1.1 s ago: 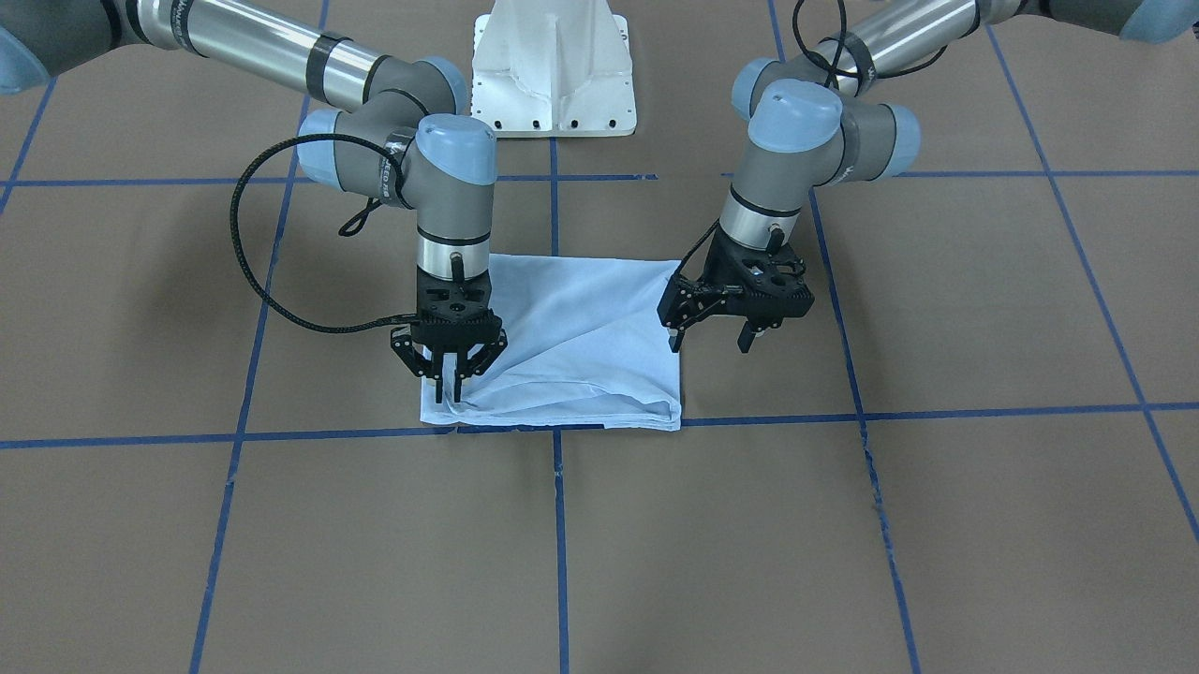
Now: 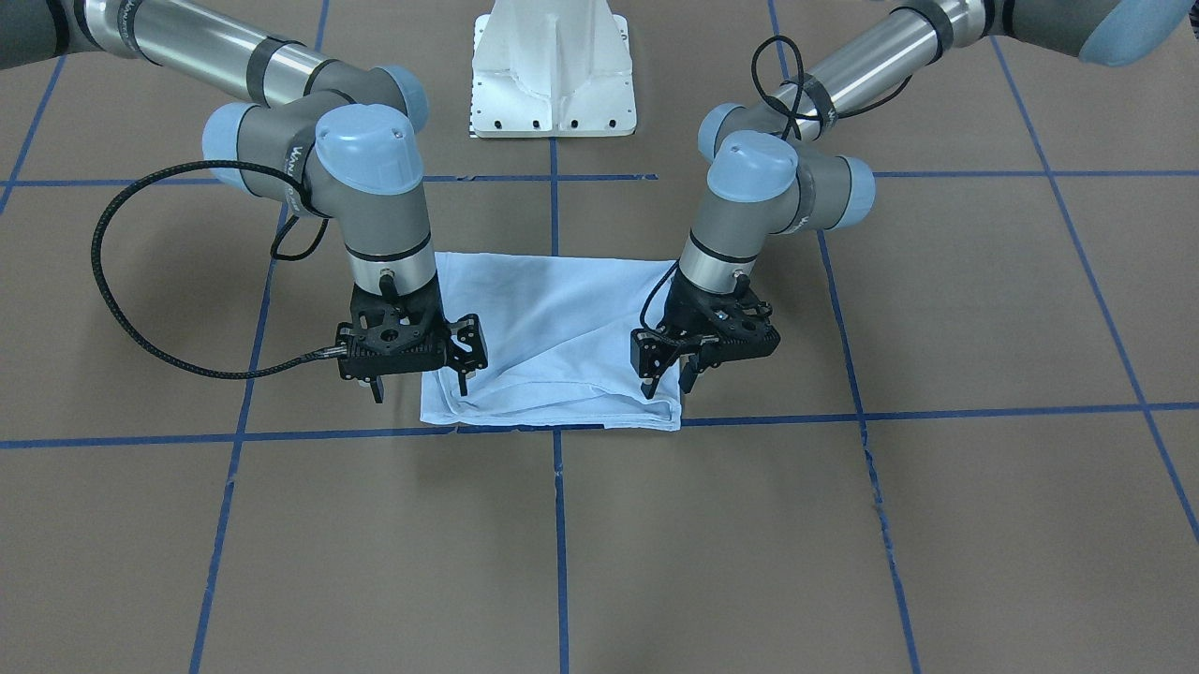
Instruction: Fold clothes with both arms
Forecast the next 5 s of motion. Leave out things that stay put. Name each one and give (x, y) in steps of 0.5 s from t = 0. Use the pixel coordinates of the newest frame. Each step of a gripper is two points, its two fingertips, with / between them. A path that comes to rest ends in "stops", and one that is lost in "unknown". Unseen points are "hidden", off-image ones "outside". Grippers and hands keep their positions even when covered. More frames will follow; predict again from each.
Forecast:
light blue folded garment: (553, 343) (553, 343) (555, 344) (584, 361) (592, 366) (600, 370) stops
robot's left gripper: (683, 390)/(648, 395) (674, 398)/(641, 403) (662, 406)/(660, 407) (709, 436)/(709, 436) (745, 447)/(727, 449) (859, 411)/(793, 404) (1068, 338)/(988, 321) (1194, 272)/(1121, 256) outside/(1184, 234) outside outside
robot's right gripper: (461, 391)/(385, 398) (459, 391)/(383, 398) (459, 391)/(383, 398) (459, 391)/(383, 398) (456, 392)/(379, 399) (334, 421)/(247, 433) (19, 430)/outside outside outside outside outside

